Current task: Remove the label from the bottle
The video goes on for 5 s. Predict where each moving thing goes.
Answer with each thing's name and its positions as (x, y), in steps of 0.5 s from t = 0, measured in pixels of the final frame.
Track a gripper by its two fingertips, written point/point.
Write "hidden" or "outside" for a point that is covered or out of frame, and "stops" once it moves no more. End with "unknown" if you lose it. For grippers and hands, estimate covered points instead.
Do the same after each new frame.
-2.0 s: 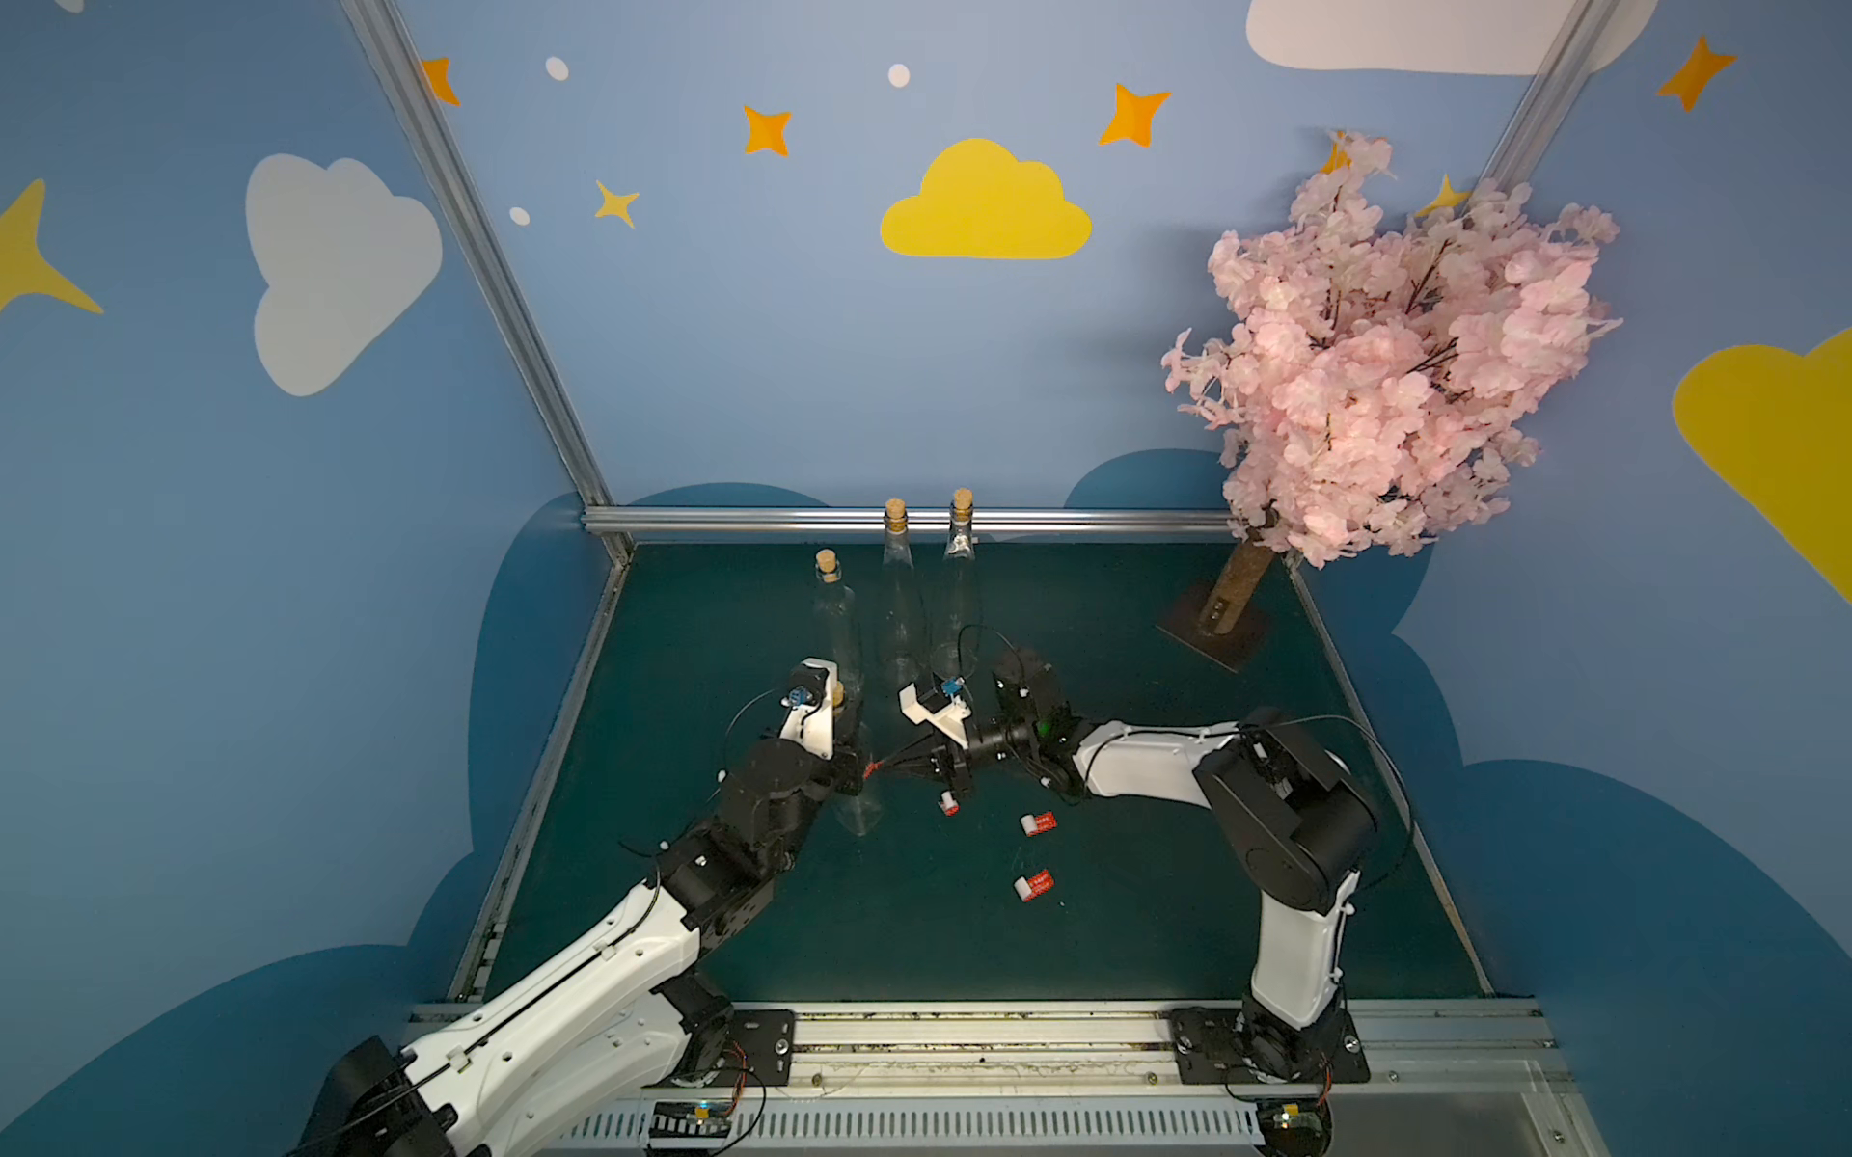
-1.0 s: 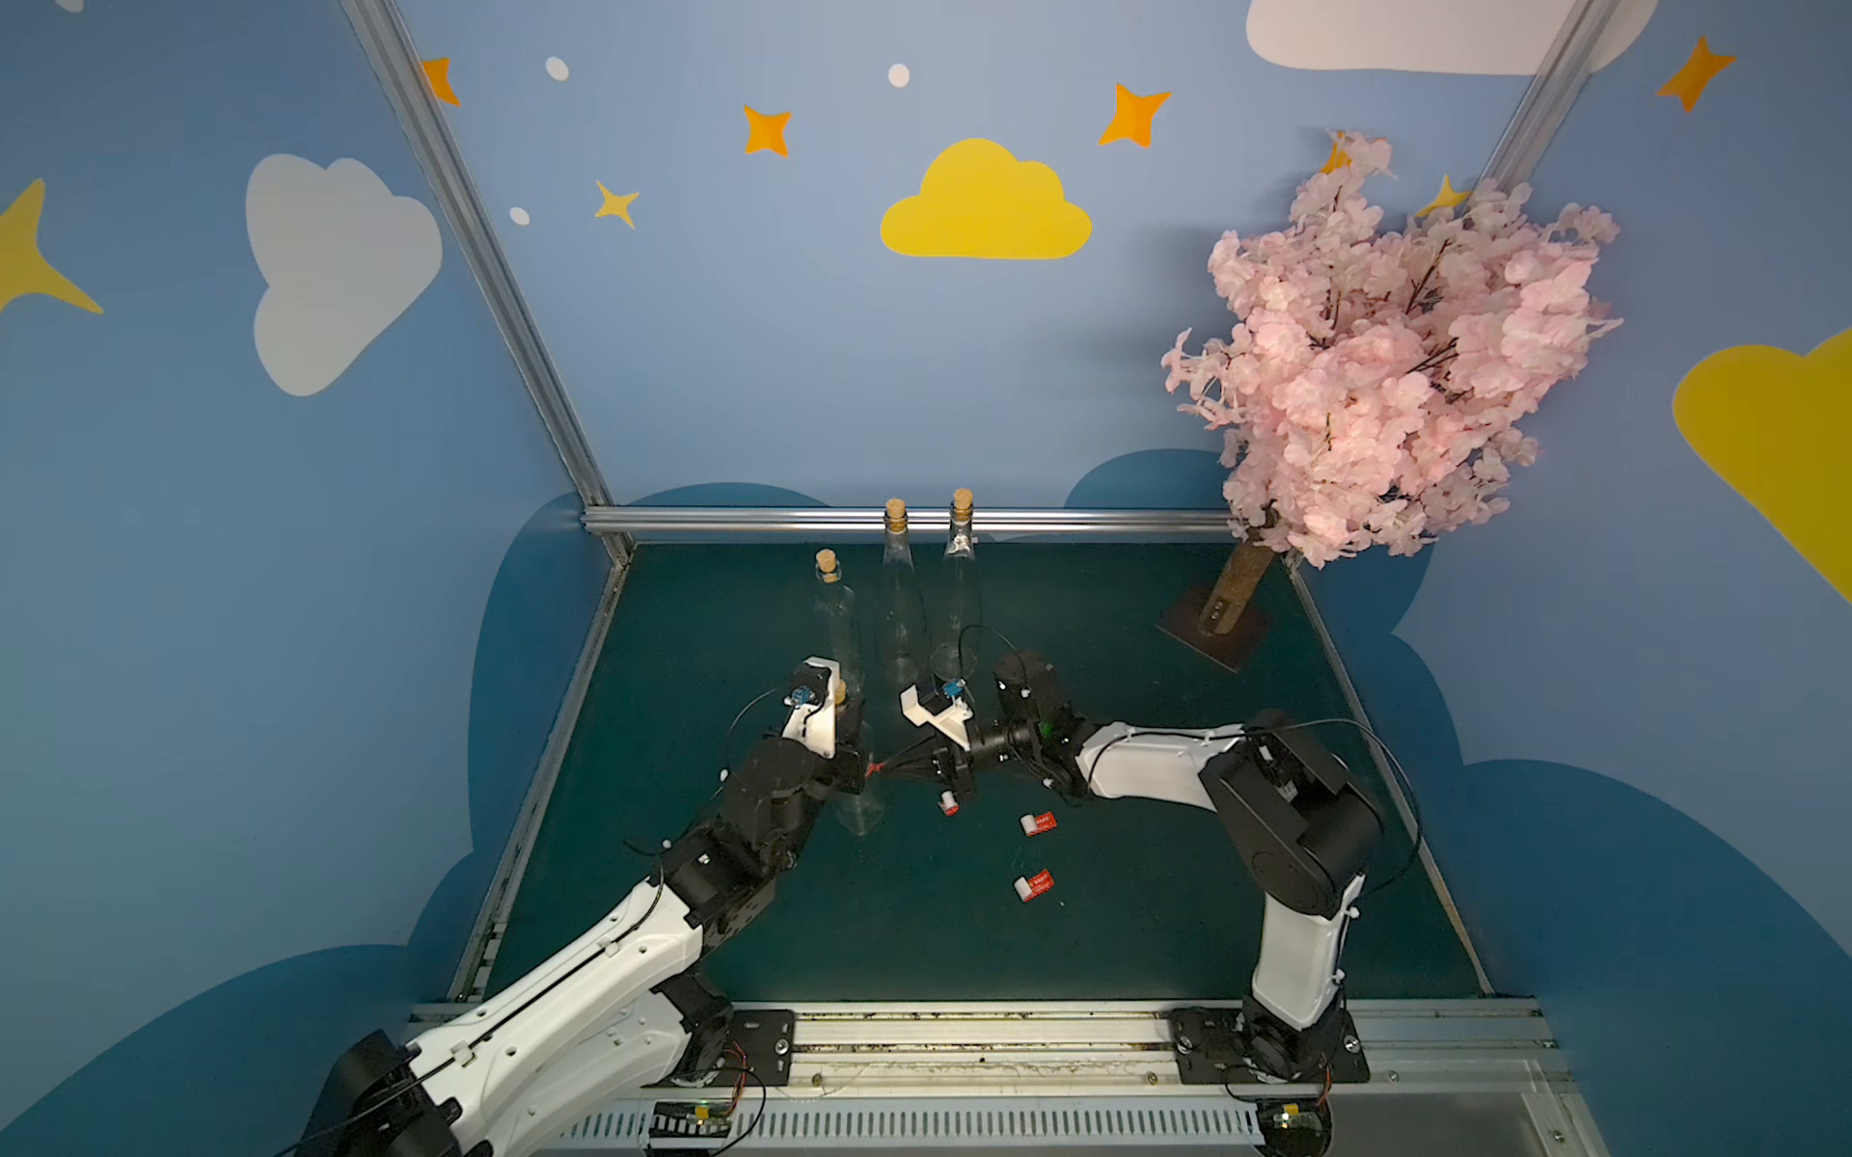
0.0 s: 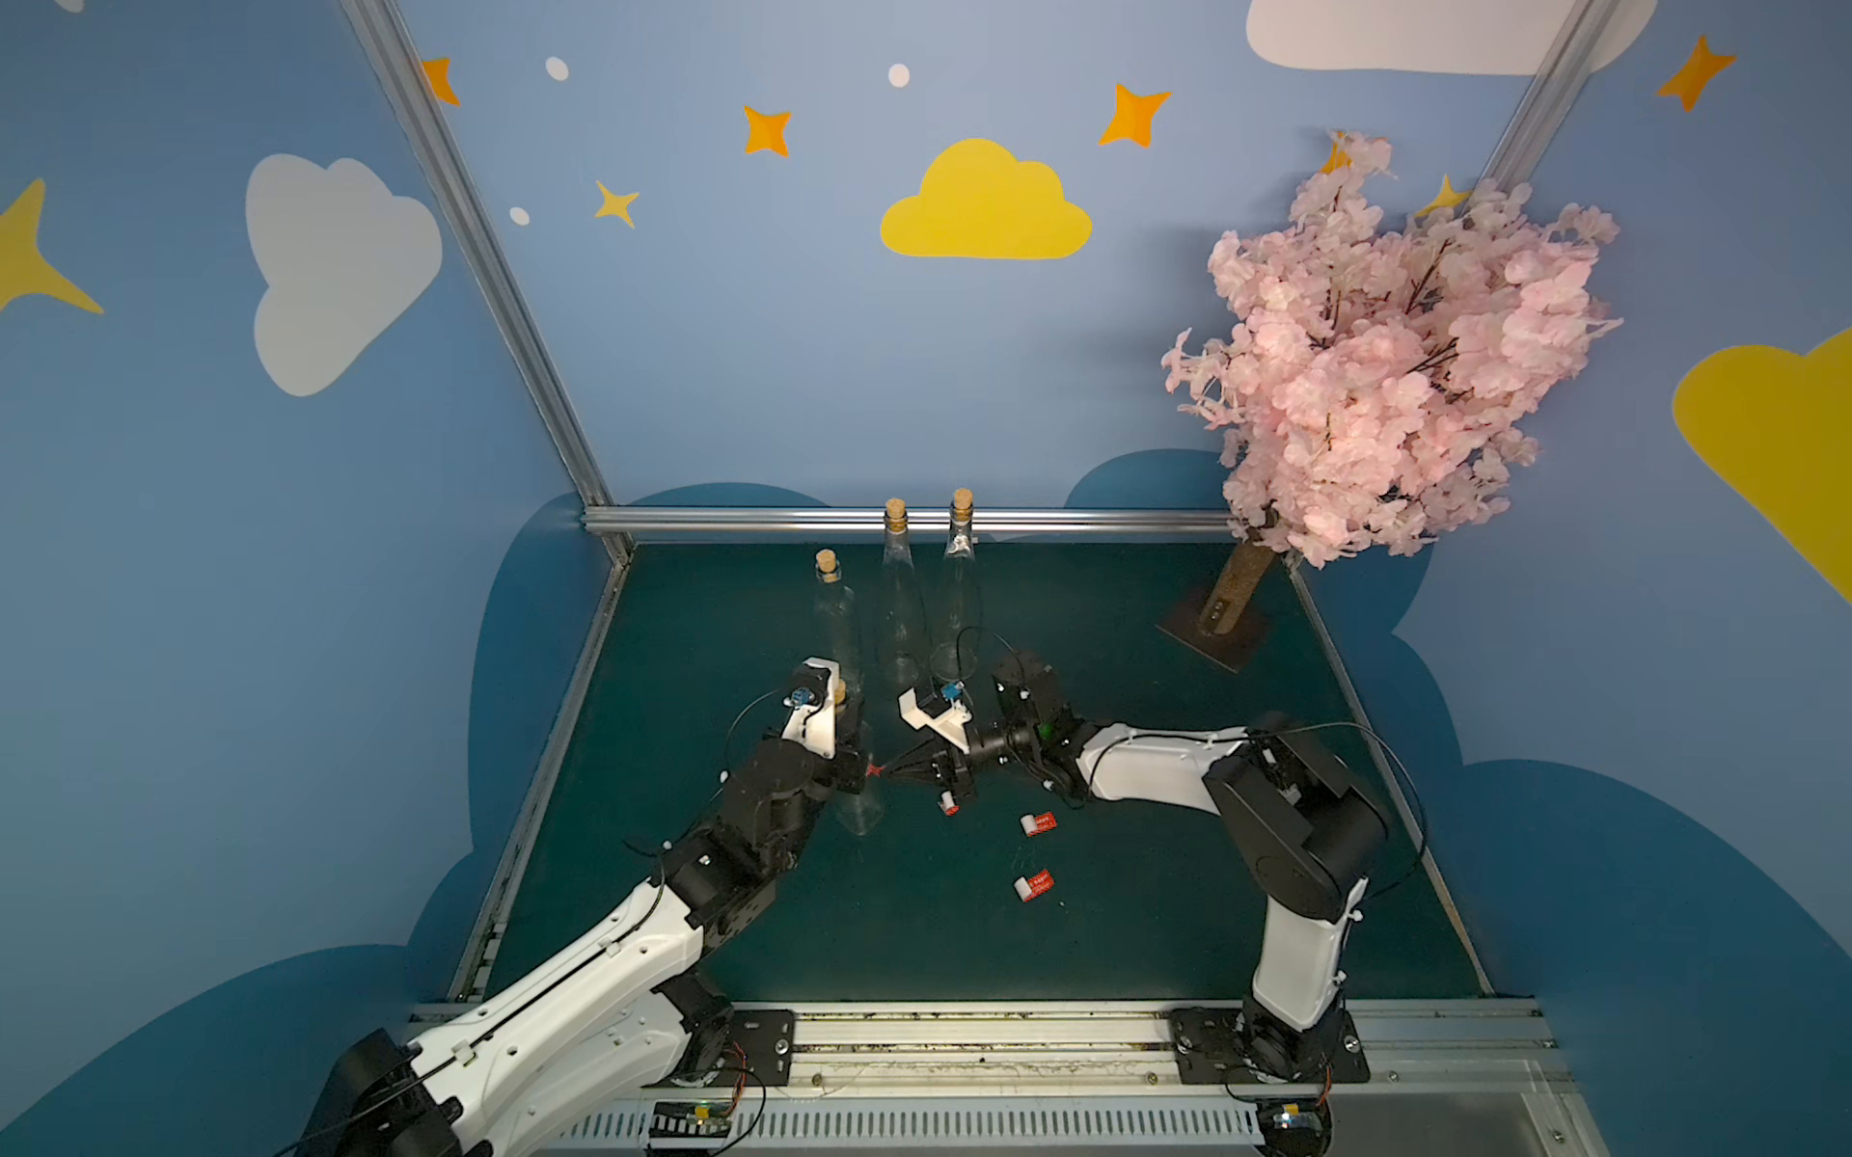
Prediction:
red and white label: (871, 772) (871, 776) (871, 779) (871, 782) (871, 790) (871, 798) stops
right gripper: (877, 769)/(877, 775) (877, 773)/(877, 779) (877, 776)/(877, 782) (877, 780)/(877, 785) (875, 787)/(877, 793) (874, 795)/(877, 801) stops

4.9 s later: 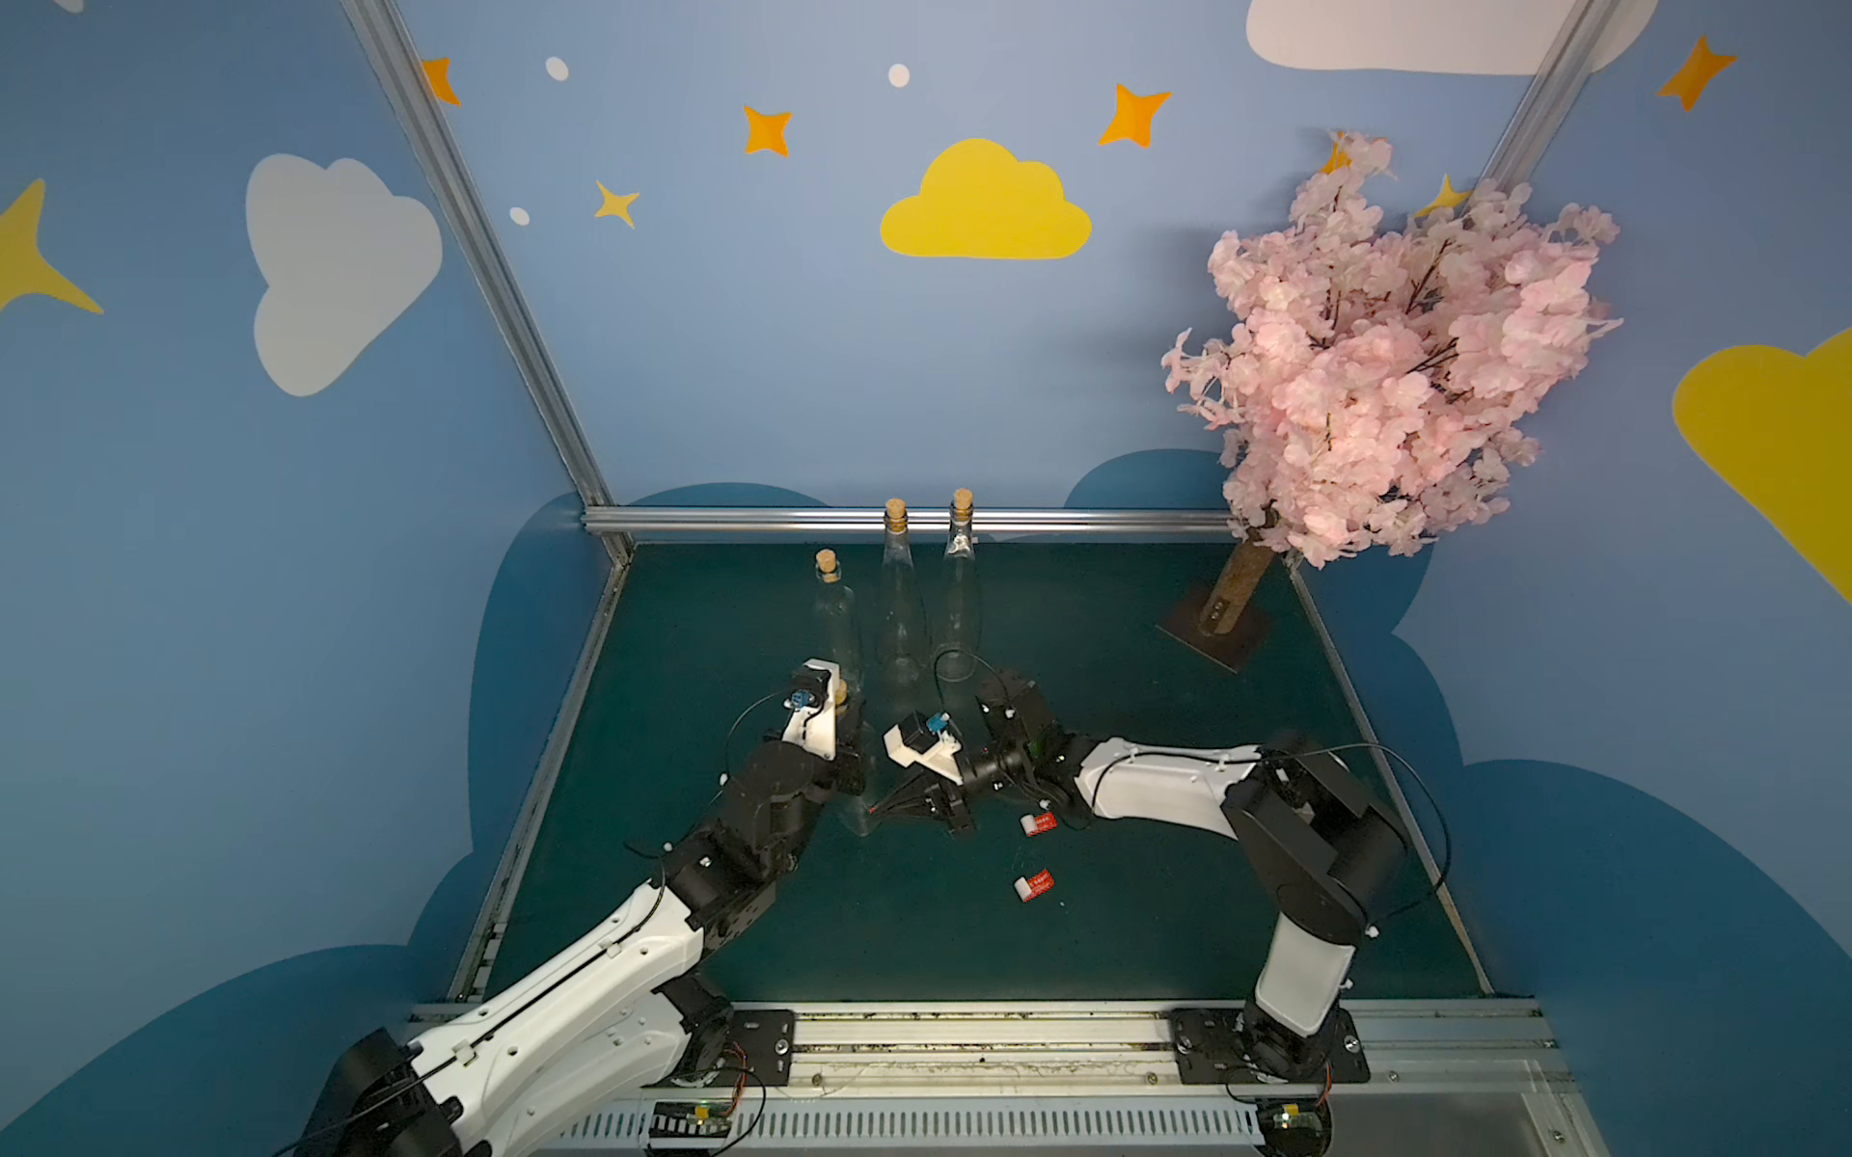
corked clear glass bottle: (851, 767) (851, 767) (851, 767) (851, 767) (851, 768) (851, 769) (850, 769) (840, 762) (802, 724) (768, 674) (774, 651)
left gripper: (836, 752)/(862, 752) (836, 752)/(862, 752) (836, 752)/(862, 752) (836, 752)/(862, 752) (836, 753)/(862, 753) (836, 755)/(862, 755) (835, 756)/(861, 756) (826, 751)/(853, 751) (787, 712)/(816, 712) (753, 658)/(782, 658) (760, 626)/(789, 626)
right gripper: (871, 807)/(874, 813) (871, 808)/(874, 814) (870, 811)/(873, 817) (868, 813)/(871, 819) (865, 817)/(868, 823) (863, 820)/(866, 826) (860, 826)/(863, 832) (859, 829)/(862, 835) (871, 810)/(873, 816) (883, 795)/(886, 801) (896, 774)/(898, 780)

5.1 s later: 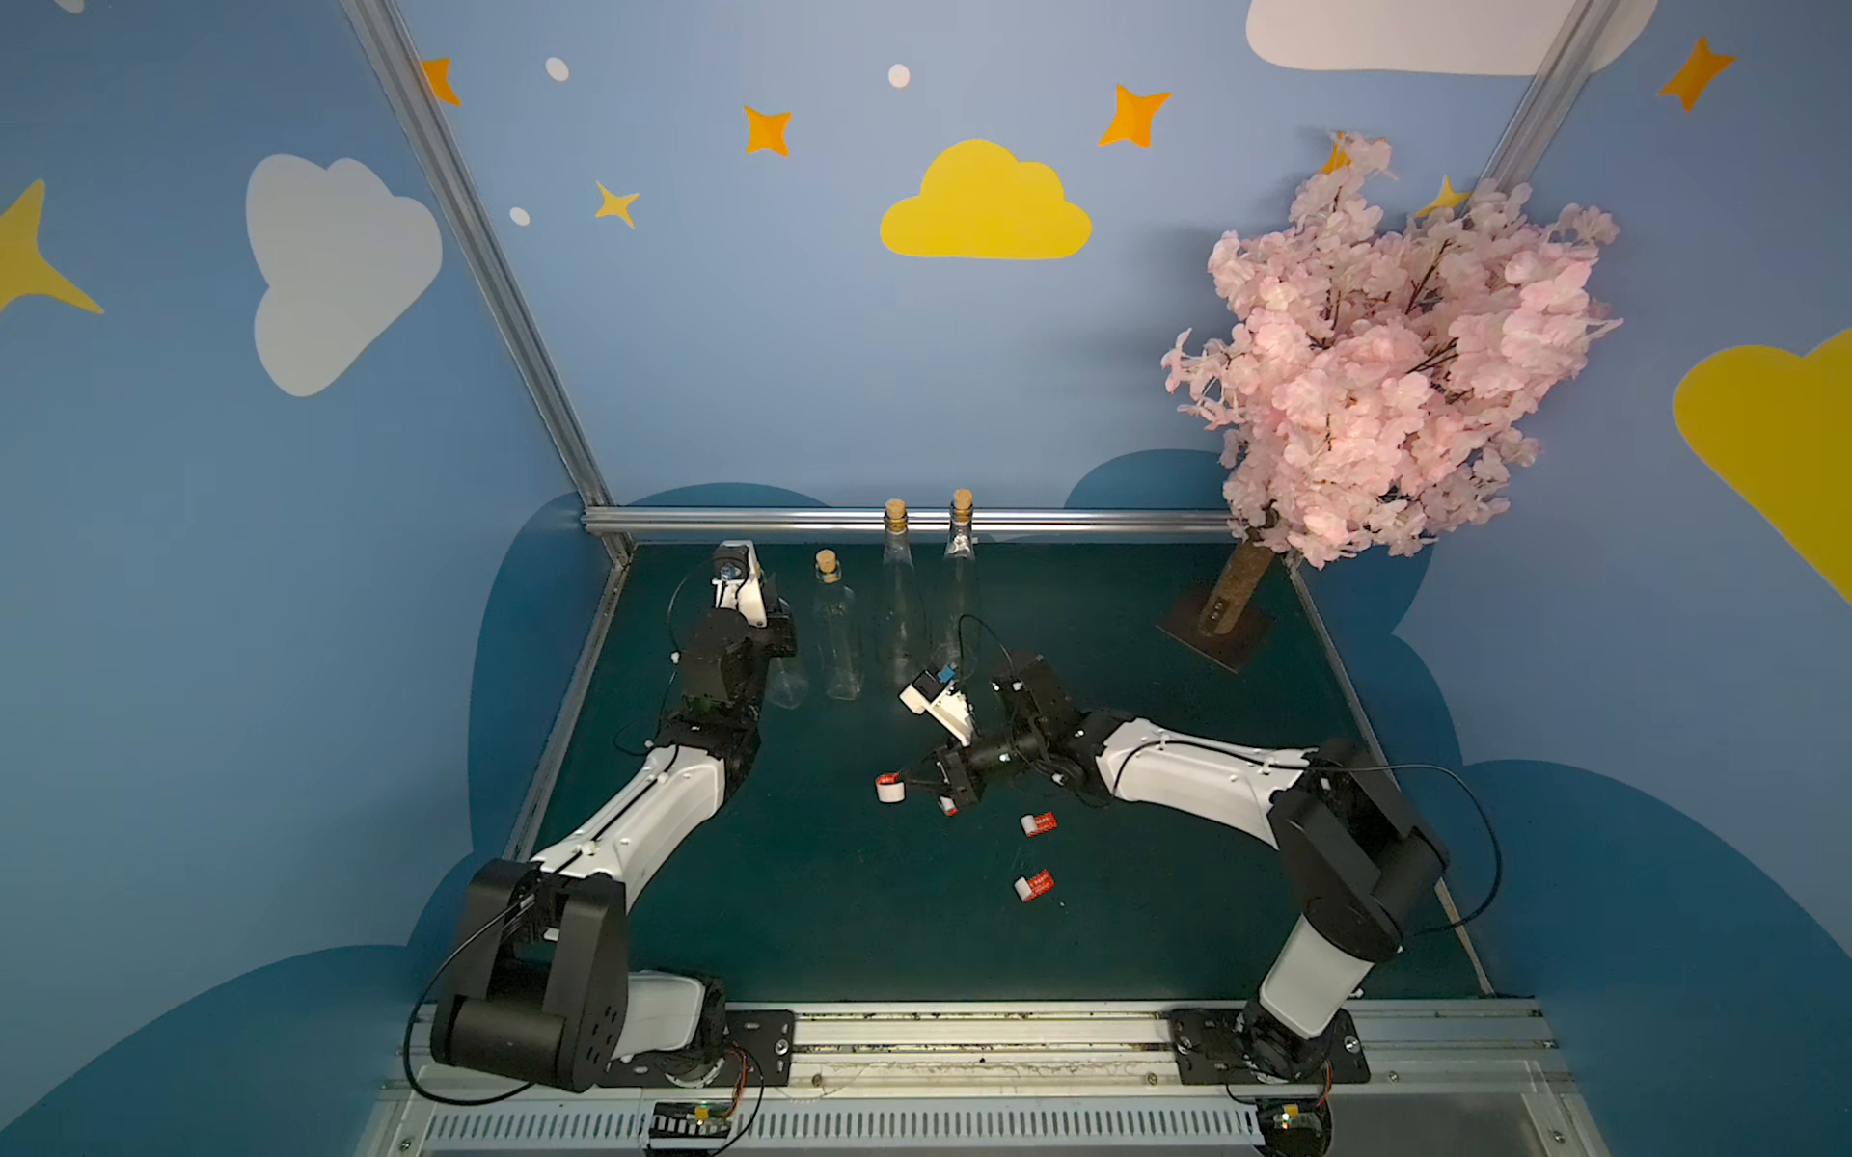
red and white label: (891, 787) (891, 784) (888, 787) (888, 787) (888, 787) (905, 807) (920, 840) (926, 856) (927, 860) stops
left gripper: (761, 625)/(790, 625) (761, 631)/(793, 631) (761, 631)/(793, 631) (758, 633)/(796, 633) (753, 633)/(799, 631) (783, 666)/(827, 663) (822, 735)/(865, 736) (830, 783)/(874, 784) (820, 794)/(863, 794) (812, 800)/(856, 800) (806, 803)/(850, 804)
right gripper: (897, 775)/(900, 781) (897, 772)/(900, 778) (894, 775)/(897, 781) (894, 775)/(897, 781) (894, 775)/(897, 781) (908, 795)/(911, 801) (925, 828)/(928, 834) (932, 845)/(935, 850) (932, 849)/(935, 854) stops

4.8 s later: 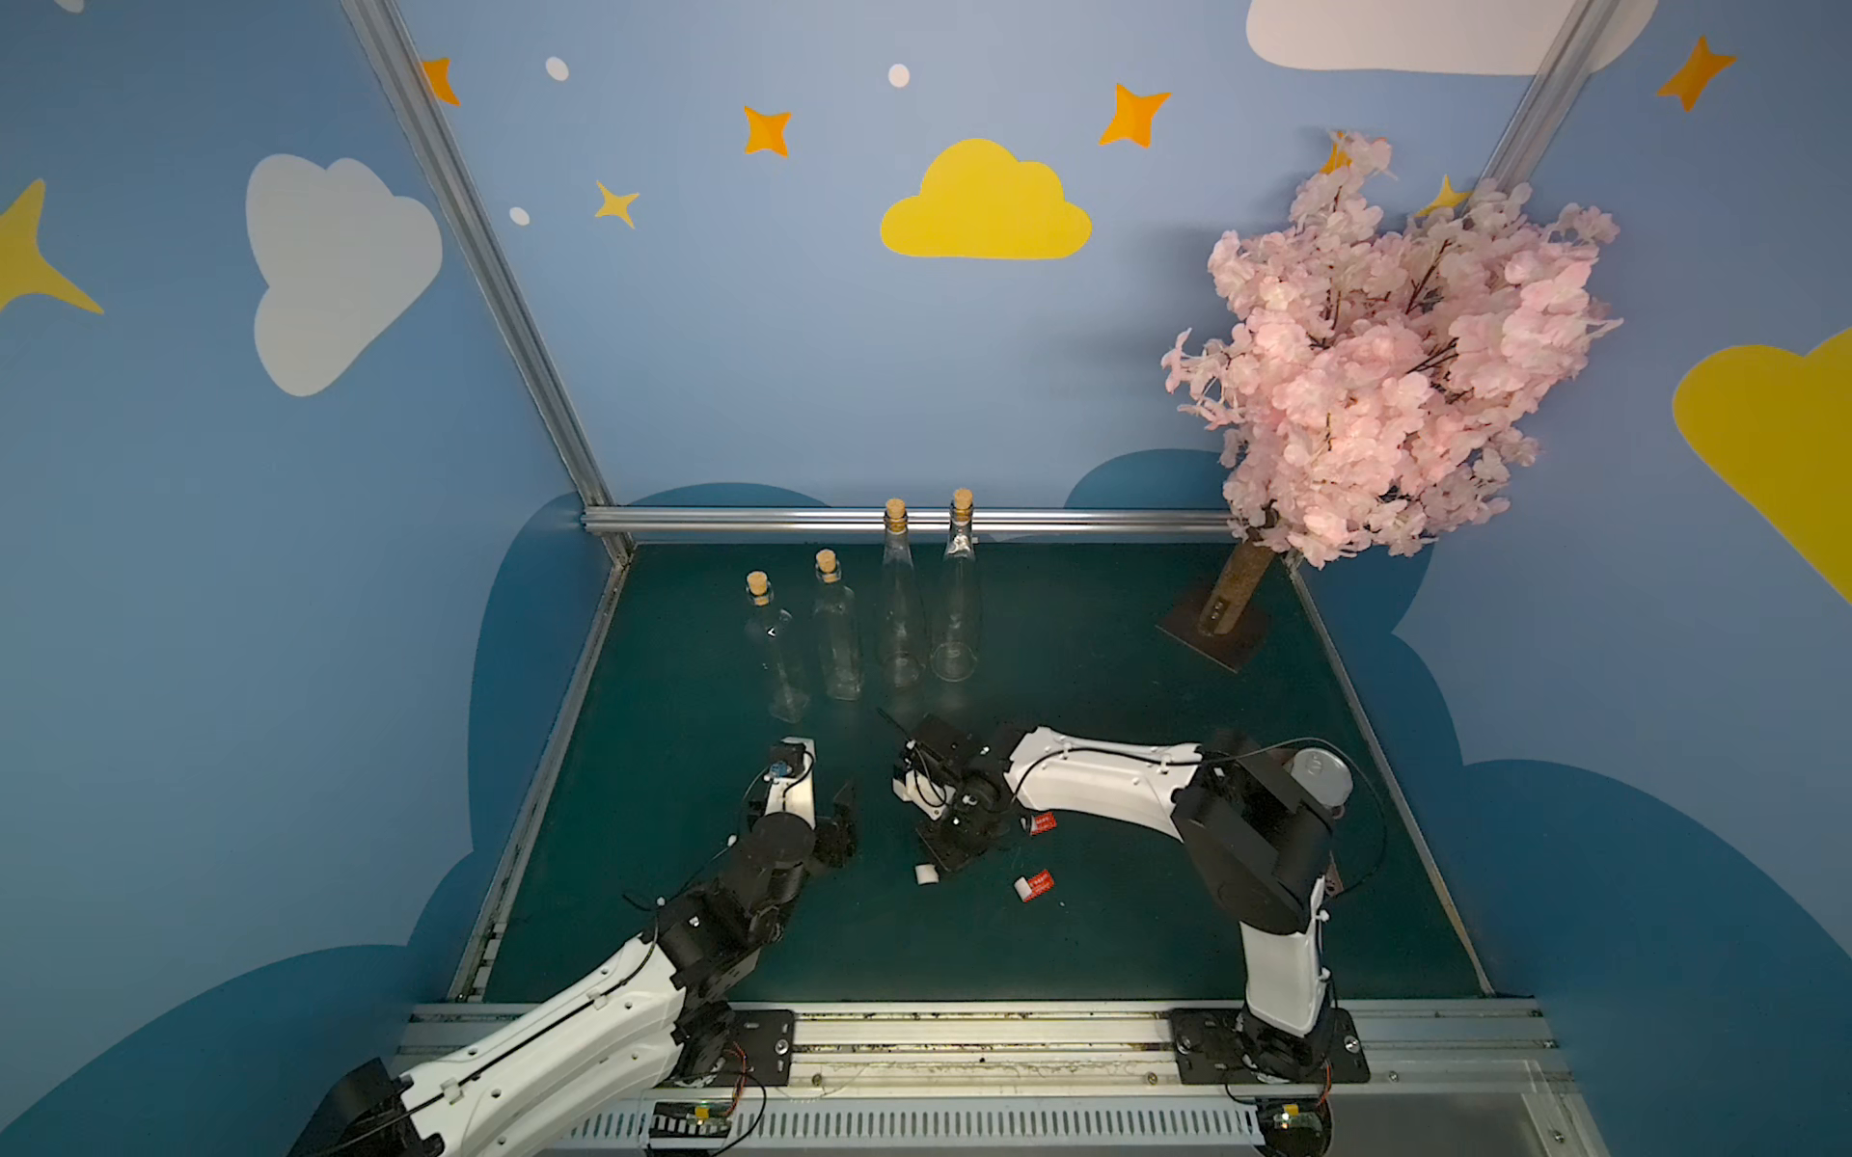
left gripper: (807, 804)/(851, 804) (805, 801)/(848, 804) (801, 804)/(842, 807) (797, 806)/(837, 809) (796, 807)/(836, 810) (796, 807)/(836, 809) (788, 806)/(829, 806) (739, 781)/(782, 781) (695, 740)/(737, 740) (723, 730)/(761, 733) (752, 724)/(783, 734)
right gripper: (932, 859)/(937, 862) (932, 865)/(937, 865) (932, 865)/(937, 865) (932, 865)/(937, 865) (929, 863)/(941, 867) (926, 858)/(949, 871) (931, 852)/(958, 868) (986, 810)/(1015, 820) (1092, 743)/(1120, 736) (1149, 725)/(1175, 712) (1173, 735)/(1189, 714)

